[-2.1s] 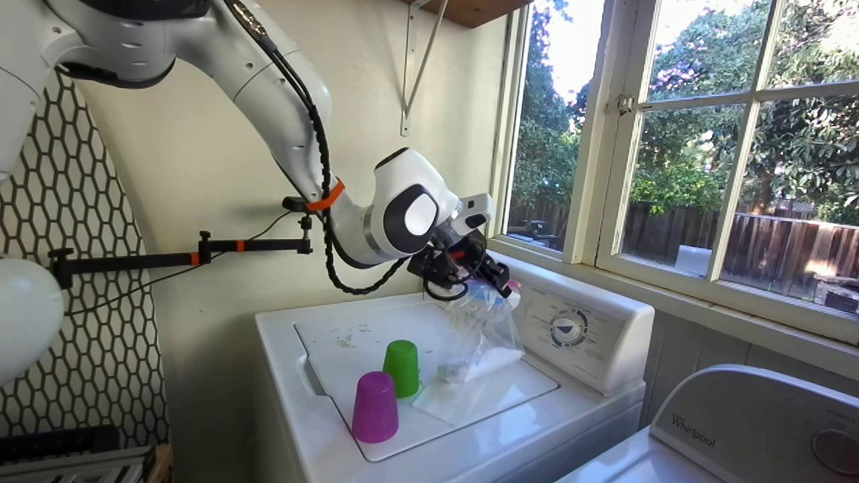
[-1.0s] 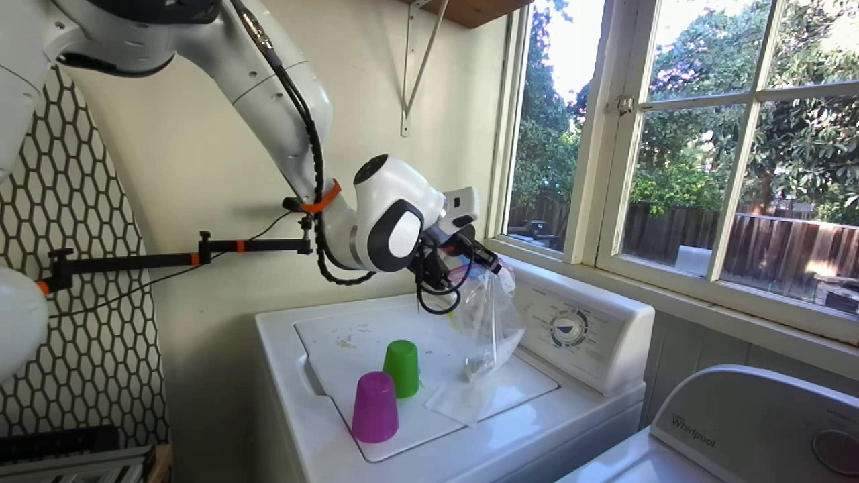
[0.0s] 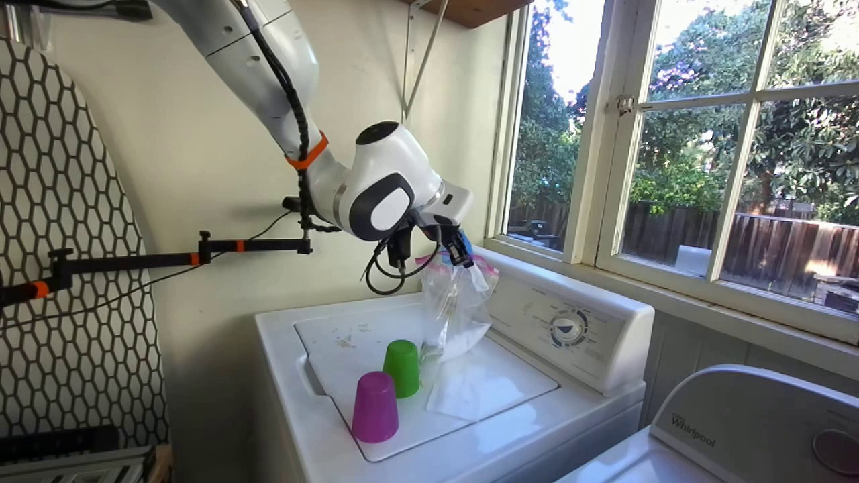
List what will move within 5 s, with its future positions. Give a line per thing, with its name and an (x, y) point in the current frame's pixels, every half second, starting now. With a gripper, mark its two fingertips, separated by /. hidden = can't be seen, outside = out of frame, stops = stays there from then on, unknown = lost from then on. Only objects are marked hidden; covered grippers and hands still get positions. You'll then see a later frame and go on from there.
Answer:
blue plastic scoop: (460, 254) (467, 262) (481, 291) (489, 329) (483, 351) (477, 373) stops
clear zip bag with white powder: (456, 310) (460, 314) (464, 326) (464, 343) (464, 355) (463, 367) stops
gripper: (468, 265)/(468, 263) (470, 271)/(470, 269) (491, 305)/(491, 303) (487, 359)/(487, 356) (472, 387)/(473, 384) (464, 399)/(465, 397) (461, 396)/(472, 377) (466, 372)/(480, 341) (473, 361)/(477, 331) (487, 355)/(477, 328) (492, 352)/(473, 328)

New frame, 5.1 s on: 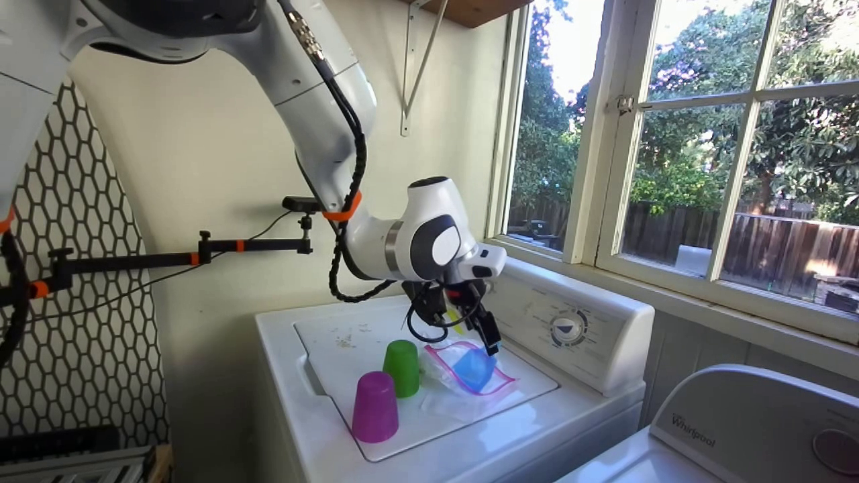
blue plastic scoop: (476, 368) (476, 368) (476, 368) (469, 354) (475, 312) (488, 284) (468, 267) (438, 257) (407, 269) (399, 289) (396, 311)
clear zip bag with white powder: (464, 368) (464, 368) (464, 370) (459, 358) (460, 339) (463, 333) stops
gripper: (492, 352)/(472, 329) (505, 350)/(479, 332) (505, 359)/(487, 348) (496, 350)/(489, 346) (498, 303)/(491, 301) (520, 271)/(513, 269) (494, 251)/(487, 249) (463, 240)/(457, 237) (427, 251)/(420, 248) (415, 269)/(408, 266) (426, 308)/(420, 305)

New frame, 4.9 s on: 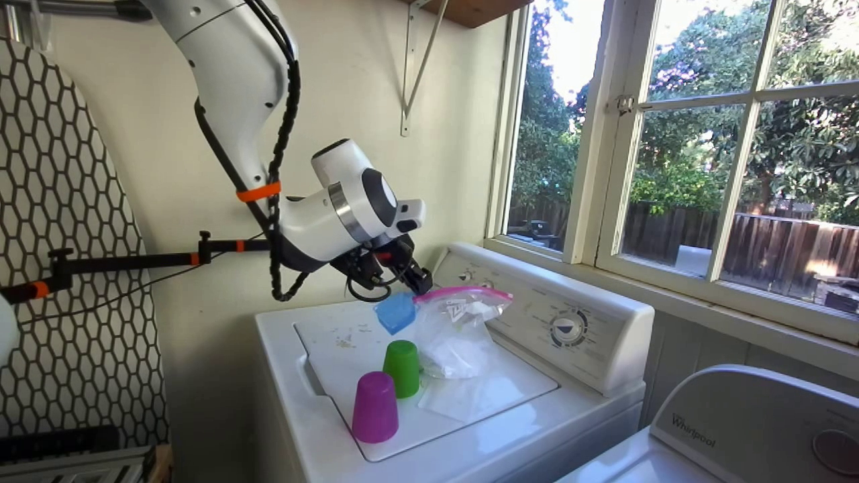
blue plastic scoop: (400, 311) (387, 311) (381, 309) (393, 308) (425, 324) (456, 349) (468, 373) (474, 392) stops
gripper: (428, 298)/(422, 295) (414, 316)/(410, 312) (413, 305)/(409, 302) (419, 301)/(415, 298) (465, 334)/(463, 329) (490, 353)/(487, 348) (505, 379)/(503, 373) (507, 402)/(505, 396) (508, 399)/(504, 384) (521, 353)/(514, 332) (509, 334)/(500, 313)

